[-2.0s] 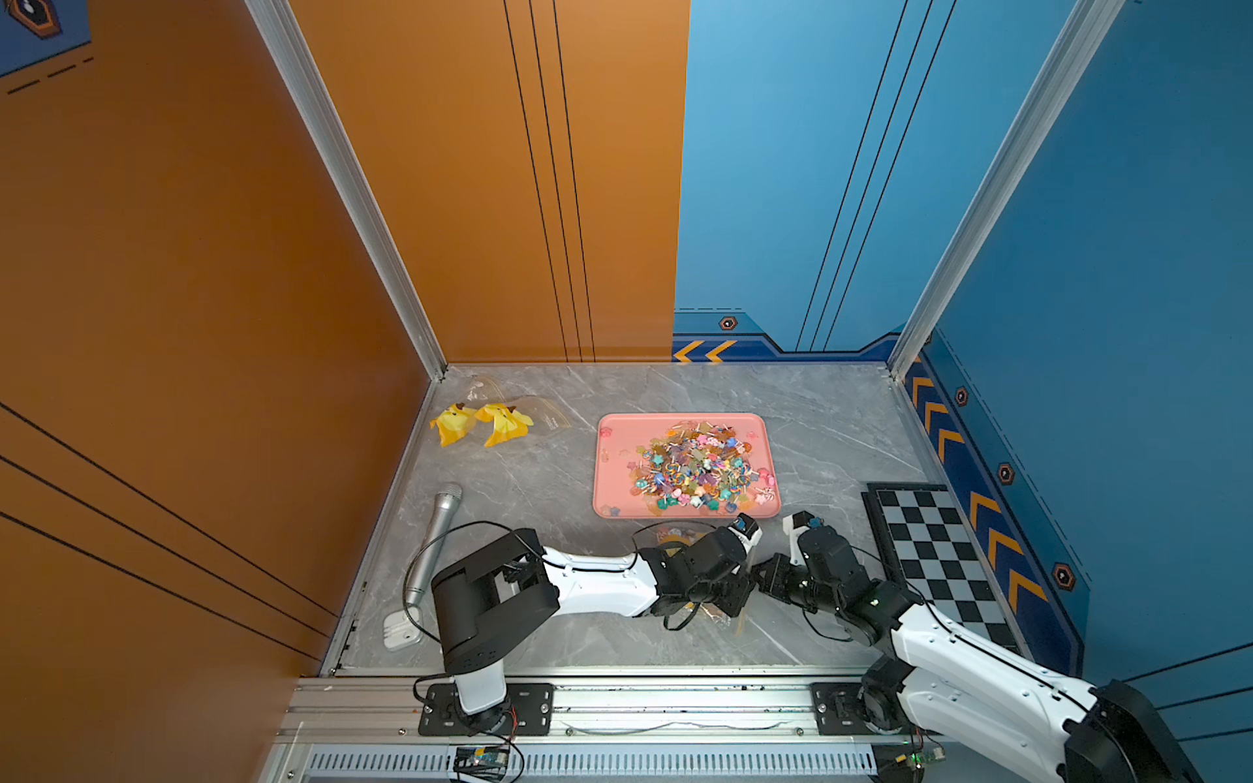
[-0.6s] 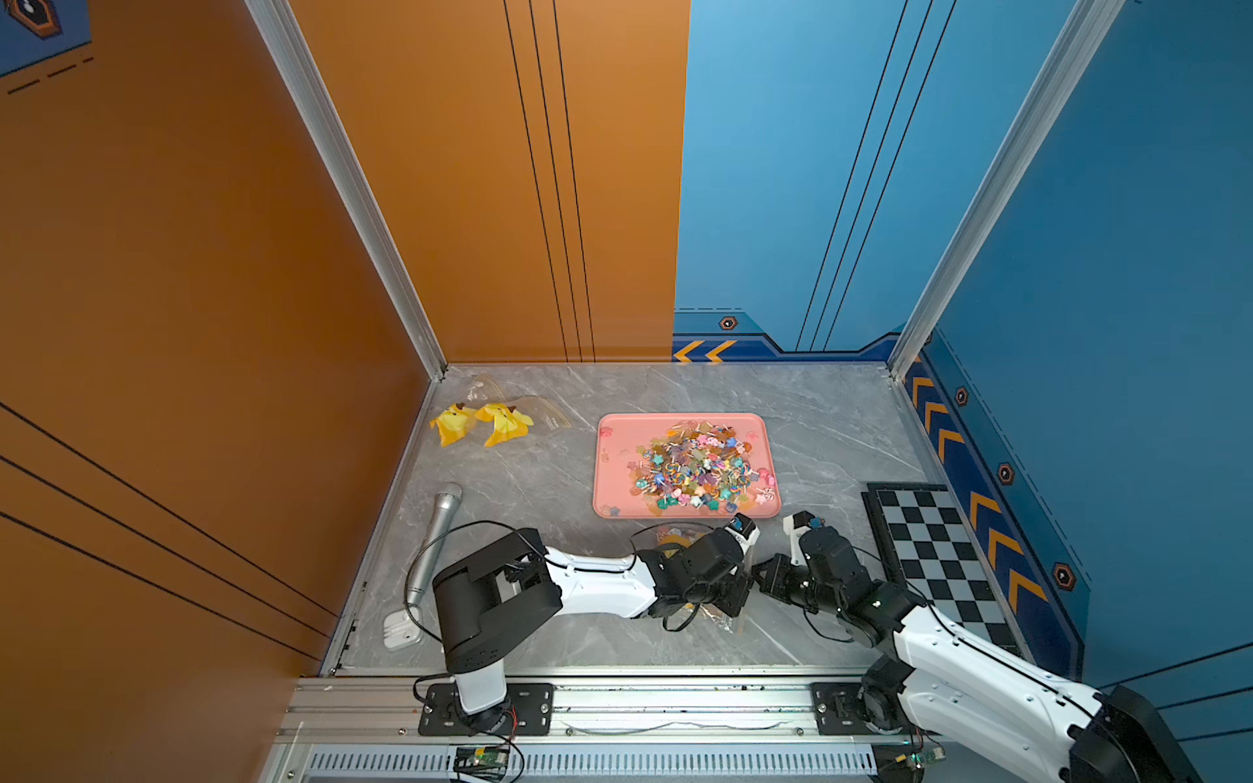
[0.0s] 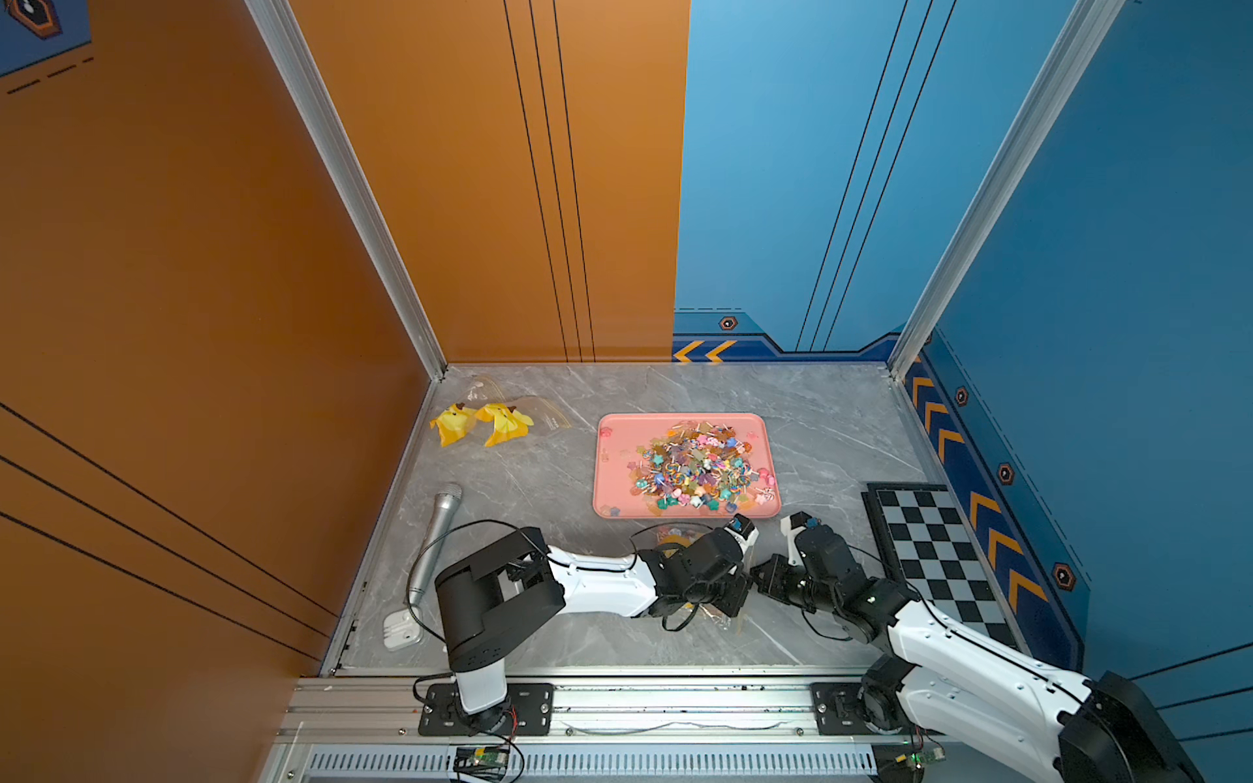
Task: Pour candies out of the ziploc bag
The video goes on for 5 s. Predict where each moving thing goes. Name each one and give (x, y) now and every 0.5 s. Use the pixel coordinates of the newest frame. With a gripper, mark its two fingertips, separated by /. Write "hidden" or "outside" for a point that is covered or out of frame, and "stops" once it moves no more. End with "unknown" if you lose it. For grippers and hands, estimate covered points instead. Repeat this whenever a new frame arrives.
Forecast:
robot's left gripper: (748, 583)/(748, 584) (747, 583)/(748, 583) (743, 583)/(745, 585) (738, 583)/(749, 590) (746, 589)/(747, 589) (734, 581)/(735, 581) (722, 564)/(722, 565) (710, 549)/(712, 551) (736, 580)/(757, 600) (740, 578)/(758, 593) (743, 581)/(745, 583)

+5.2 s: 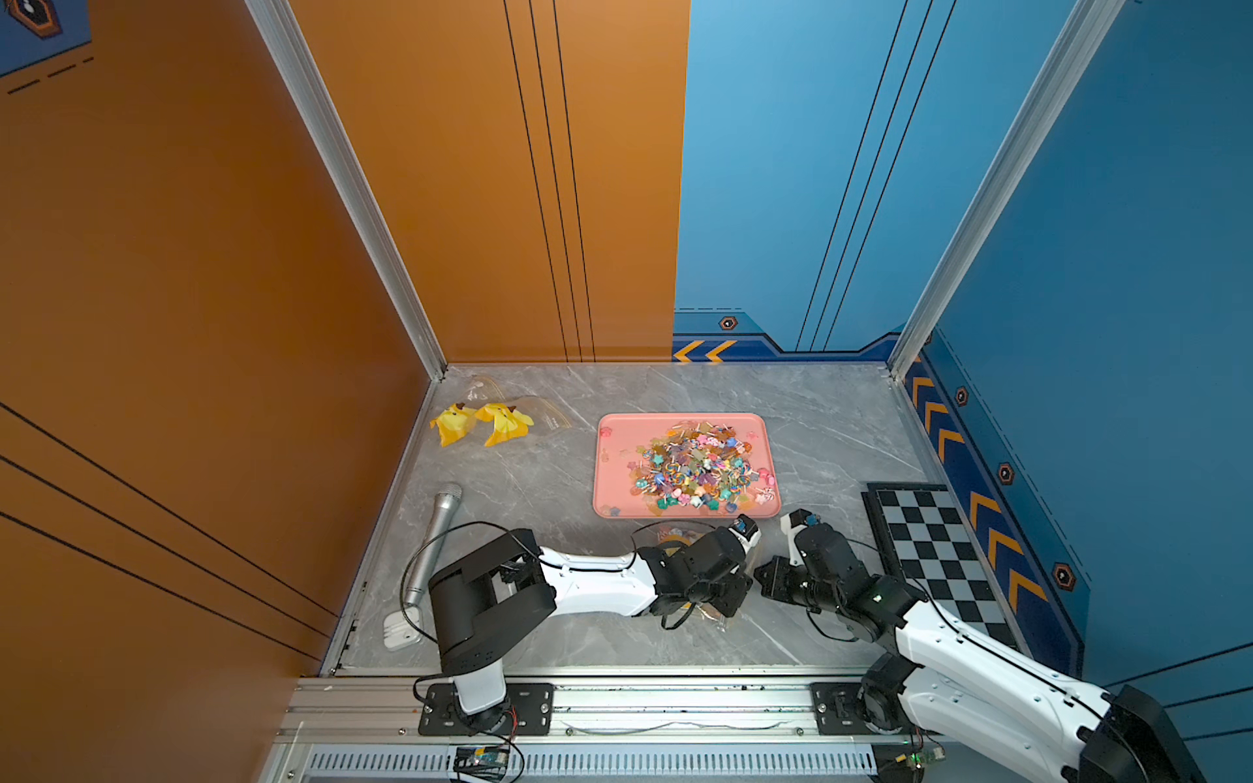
robot's left gripper: (744, 581)/(744, 581) (744, 582)/(744, 582) (742, 582)/(743, 583) (728, 572)/(729, 572) (709, 549)/(710, 549) (724, 525)/(724, 526) (708, 520)/(735, 547) (662, 505)/(701, 527) (655, 528)/(696, 543) (663, 542)/(702, 554) (673, 556)/(706, 565)
robot's right gripper: (756, 574)/(756, 574) (750, 576)/(754, 577) (742, 576)/(748, 577) (741, 572)/(742, 573) (749, 580)/(750, 580) (754, 574)/(755, 574) (766, 576)/(768, 577) (786, 557)/(800, 562) (783, 549)/(802, 555) (781, 554)/(800, 561) (772, 571)/(791, 579)

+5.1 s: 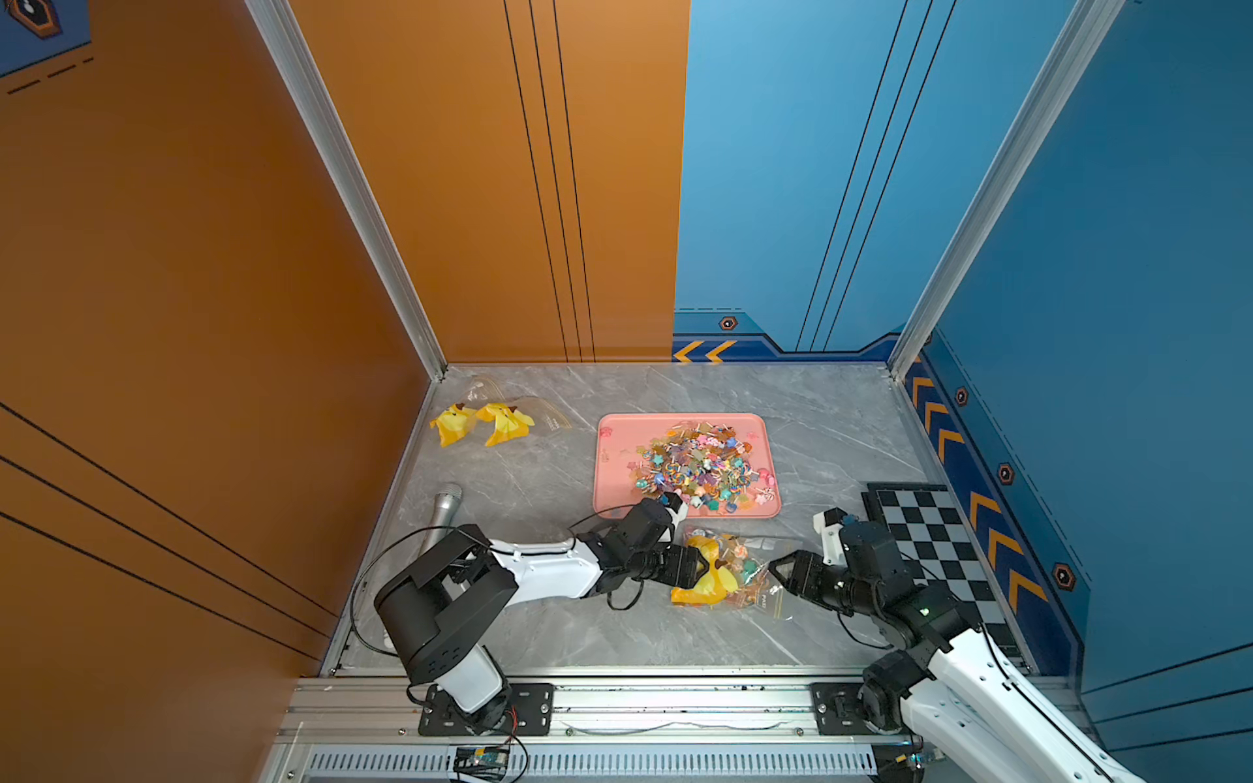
clear ziploc bag with yellow print: (728, 572) (727, 570) (728, 565) (719, 533) (708, 497) (696, 467) (681, 445) (671, 445) (663, 448) (657, 440) (648, 441)
robot's left gripper: (677, 560)/(708, 569) (700, 564)/(705, 566) (702, 556)/(702, 556) (690, 522)/(690, 522) (675, 483)/(675, 483) (655, 445)/(655, 445) (638, 427)/(638, 427) (629, 428)/(630, 428) (623, 430)/(624, 430) (618, 419)/(619, 419) (610, 417)/(611, 417)
robot's right gripper: (769, 567)/(788, 576) (770, 562)/(771, 563) (768, 552)/(769, 552) (761, 523)/(762, 523) (752, 477)/(753, 478) (732, 432)/(733, 432) (714, 416)/(715, 416) (703, 420)/(704, 421) (697, 424)/(698, 425) (693, 420)/(694, 421) (685, 424)/(686, 424)

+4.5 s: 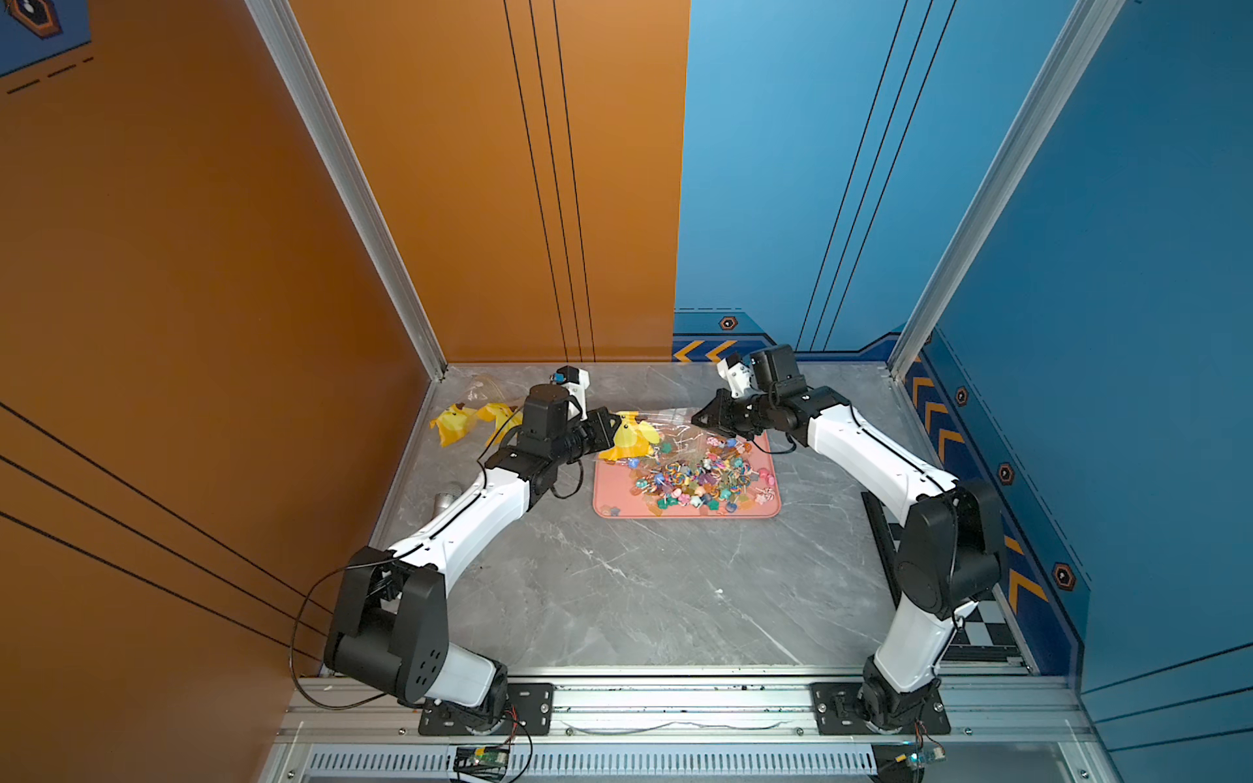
clear ziploc bag with yellow print: (658, 440) (649, 441) (640, 442) (631, 442) (625, 444) (618, 447) (610, 451) (603, 454) (597, 459) stops
robot's left gripper: (619, 419)/(619, 419) (611, 417)/(611, 417) (601, 414)/(602, 413) (593, 420)/(594, 420) (586, 418)/(587, 417) (576, 422)/(577, 422) (569, 430)/(569, 430) (561, 433)/(561, 433) (557, 437)/(557, 437) stops
robot's right gripper: (694, 420)/(695, 420) (685, 424)/(686, 424) (674, 425)/(675, 425) (668, 426)/(669, 427) (661, 426)/(661, 426) (652, 431)/(653, 431) (647, 436)/(648, 436) (639, 438)/(640, 438) (635, 437)/(636, 437) (629, 446)/(630, 446) (626, 448)/(627, 448)

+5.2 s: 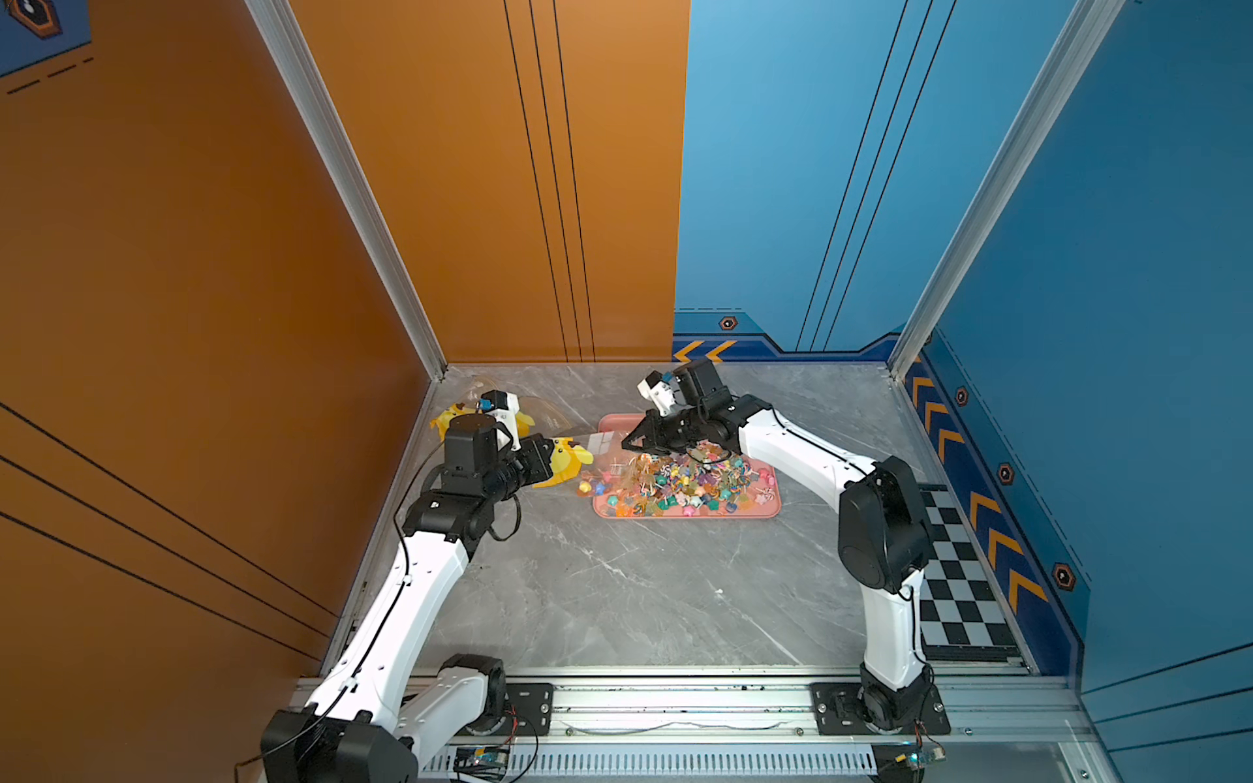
clear ziploc bag with yellow print: (591, 462) (593, 458) (606, 448) (618, 434) (626, 426) (630, 425) (649, 424) (673, 424) (701, 428) (713, 428) (713, 425)
robot's left gripper: (550, 443)/(551, 443) (554, 442)/(555, 442) (569, 437)/(570, 437) (586, 419)/(586, 419) (598, 406)/(598, 406) (601, 404)/(602, 404) (612, 397)/(613, 397) (641, 398)/(642, 398) (684, 402)/(685, 402) (696, 391)/(696, 391) (703, 386)/(704, 386)
robot's right gripper: (625, 444)/(626, 444) (625, 433)/(626, 433) (635, 423)/(636, 423) (647, 414)/(647, 415) (655, 409)/(656, 409) (657, 409)/(658, 409) (677, 402)/(678, 402) (705, 410)/(706, 410) (731, 425)/(731, 426) stops

